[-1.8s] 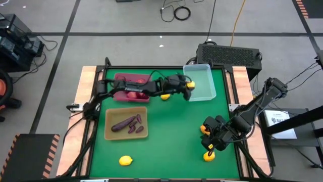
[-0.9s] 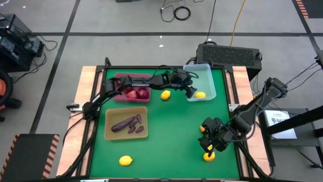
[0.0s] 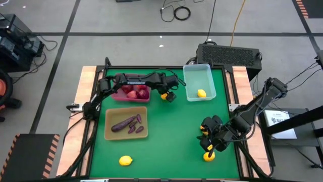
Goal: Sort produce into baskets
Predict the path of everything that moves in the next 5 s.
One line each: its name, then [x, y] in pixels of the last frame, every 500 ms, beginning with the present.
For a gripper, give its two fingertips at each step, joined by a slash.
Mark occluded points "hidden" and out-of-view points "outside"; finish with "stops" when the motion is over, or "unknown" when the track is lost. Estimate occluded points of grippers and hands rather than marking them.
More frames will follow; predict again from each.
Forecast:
yellow lemon: [165, 95] [164, 95] [174, 91] [184, 87] [192, 84] [195, 89] [194, 85] [198, 83] stops
robot's left gripper: [163, 89]/[169, 95] [163, 91]/[169, 97] [166, 93]/[170, 97] [186, 90]/[190, 94] [192, 83]/[196, 86] [194, 87]/[198, 91] [191, 86]/[196, 92] [169, 101]/[174, 107] [146, 139]/[146, 150] [129, 162]/[127, 174] [126, 158]/[124, 169]
robot's right gripper: [197, 137]/[201, 131] [197, 137]/[201, 131] [197, 137]/[201, 131] [198, 140]/[201, 134] [199, 141]/[203, 135] [199, 141]/[202, 135] [199, 141]/[202, 135] [197, 138]/[200, 131] [194, 136]/[198, 129] [188, 128]/[191, 120] [183, 131]/[186, 124]

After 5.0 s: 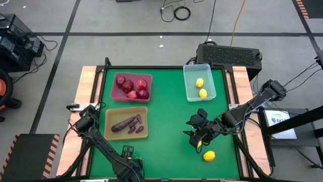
yellow lemon: hidden hidden [116, 161] [116, 160] [117, 160] [117, 160] [117, 160] [117, 160] [117, 160] hidden [165, 137]
robot's left gripper: [126, 158]/[124, 169] [126, 158]/[123, 168] [127, 156]/[125, 161] [161, 132]/[161, 132] [153, 138]/[153, 141] [121, 148]/[120, 158] [116, 159]/[115, 170] [116, 155]/[116, 165] [116, 155]/[116, 165] [115, 157]/[115, 165] [165, 137]/[164, 145]
robot's right gripper: [183, 131]/[186, 124] [183, 132]/[186, 124] [183, 131]/[186, 124] [186, 133]/[189, 126] [190, 132]/[193, 125] [188, 126]/[191, 119] [182, 120]/[186, 114] [183, 123]/[186, 117] [182, 123]/[186, 117] [184, 124]/[187, 118] [194, 132]/[198, 125]

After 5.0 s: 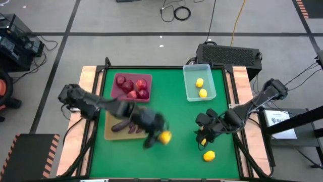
yellow lemon: [165, 137] [191, 86] [195, 89] [198, 93] stops
orange-yellow lemon: [206, 129] [206, 129] [206, 129] [206, 129] [206, 129] [206, 129] hidden hidden hidden hidden [199, 86]
robot's left gripper: [165, 137]/[164, 145] [192, 84]/[194, 89] [198, 78]/[202, 82] [199, 77]/[204, 84] [196, 86]/[200, 94] [179, 111]/[180, 122] [154, 104]/[155, 116] [136, 101]/[142, 109] [145, 110]/[151, 118] [155, 119]/[159, 128] [159, 116]/[163, 125]
robot's right gripper: [194, 132]/[198, 125] [199, 134]/[202, 127] [199, 137]/[204, 132] [200, 136]/[205, 131] [202, 133]/[207, 128] [202, 134]/[206, 128] [202, 136]/[206, 128] [203, 136]/[209, 126] [205, 134]/[209, 126] [199, 118]/[201, 111] [199, 89]/[205, 83]

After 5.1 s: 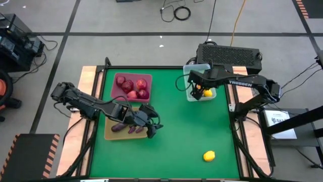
yellow lemon: [209, 156] [209, 156] [209, 156] [209, 156] [209, 156] hidden hidden [201, 88] hidden [203, 83] hidden
robot's left gripper: [159, 116]/[163, 126] [160, 117]/[164, 126] [161, 115]/[164, 124] [165, 109]/[167, 118] [165, 110]/[168, 119] [165, 110]/[168, 119] [165, 110]/[167, 119] [165, 111]/[167, 120] [149, 103]/[151, 113] [144, 104]/[147, 114] [134, 95]/[136, 103]
robot's right gripper: [198, 89]/[205, 82] [192, 108]/[200, 100] [210, 153]/[210, 139] [213, 164]/[208, 149] [212, 162]/[206, 149] [211, 158]/[209, 150] [200, 131]/[201, 124] [201, 84]/[205, 80] [202, 83]/[207, 78] [203, 85]/[210, 77] [194, 85]/[202, 78]

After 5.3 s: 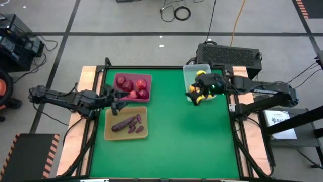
robot's left gripper: [131, 94]/[132, 100] [125, 94]/[125, 99] [122, 93]/[122, 99] [121, 93]/[121, 98] [123, 96]/[123, 101] [126, 99]/[125, 104] [127, 105]/[127, 107] stops
robot's right gripper: [185, 93]/[191, 85] [188, 109]/[192, 102] [195, 107]/[197, 103] [197, 110]/[197, 109] [205, 107]/[205, 107] [202, 114]/[202, 114] stops

